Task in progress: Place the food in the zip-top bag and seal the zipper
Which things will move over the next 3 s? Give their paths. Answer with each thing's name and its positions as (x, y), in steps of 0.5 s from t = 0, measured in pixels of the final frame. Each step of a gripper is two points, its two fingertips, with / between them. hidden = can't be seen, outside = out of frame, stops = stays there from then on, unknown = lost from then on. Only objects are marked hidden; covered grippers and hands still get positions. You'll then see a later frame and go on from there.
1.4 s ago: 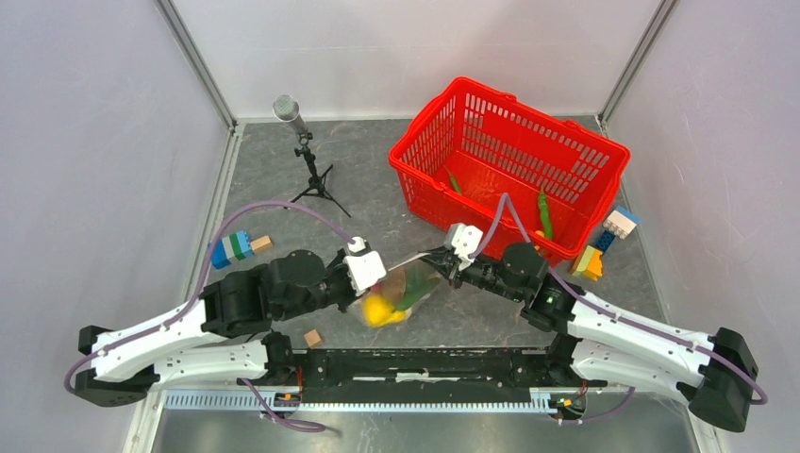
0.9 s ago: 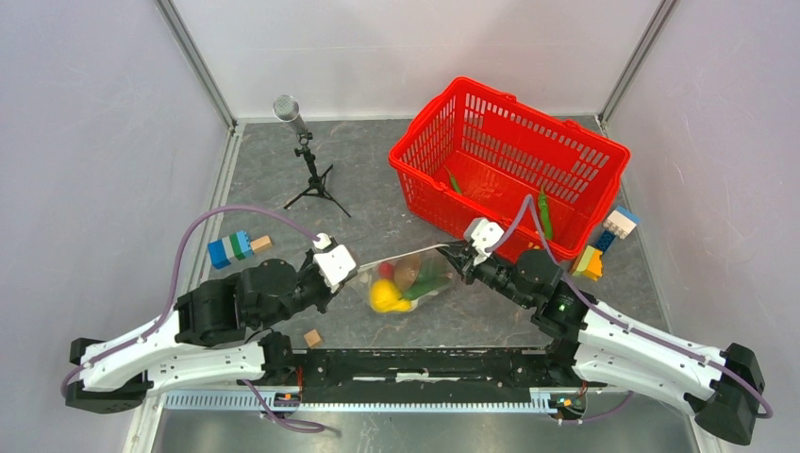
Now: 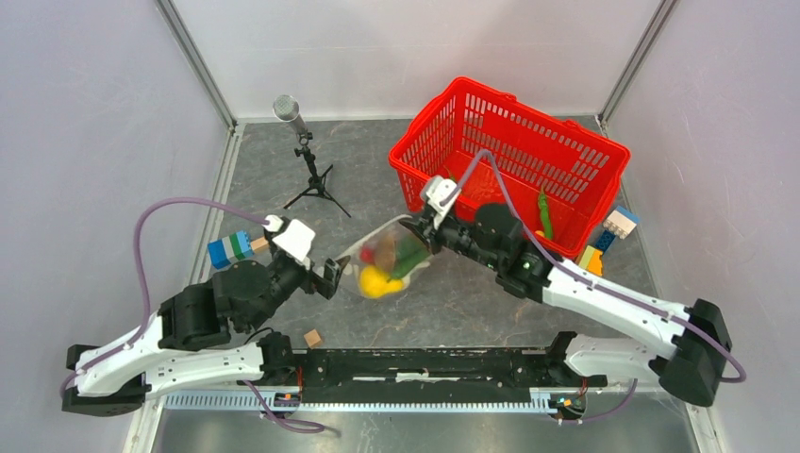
clear polka-dot zip-top bag with food: (388, 258) (373, 276) (376, 289) (380, 296) (384, 304) stops
robot's left gripper: (314, 230)/(350, 255) (284, 225)/(323, 241) (310, 229)/(349, 247) (305, 232)/(344, 247) (313, 235)/(352, 248) (293, 233)/(330, 231) (267, 231)/(303, 220)
robot's right gripper: (401, 218)/(401, 218) (413, 302)/(414, 291) (400, 283)/(403, 272) (382, 300)/(384, 294) (398, 300)/(405, 276) (444, 209)/(483, 186) (510, 182)/(551, 175)

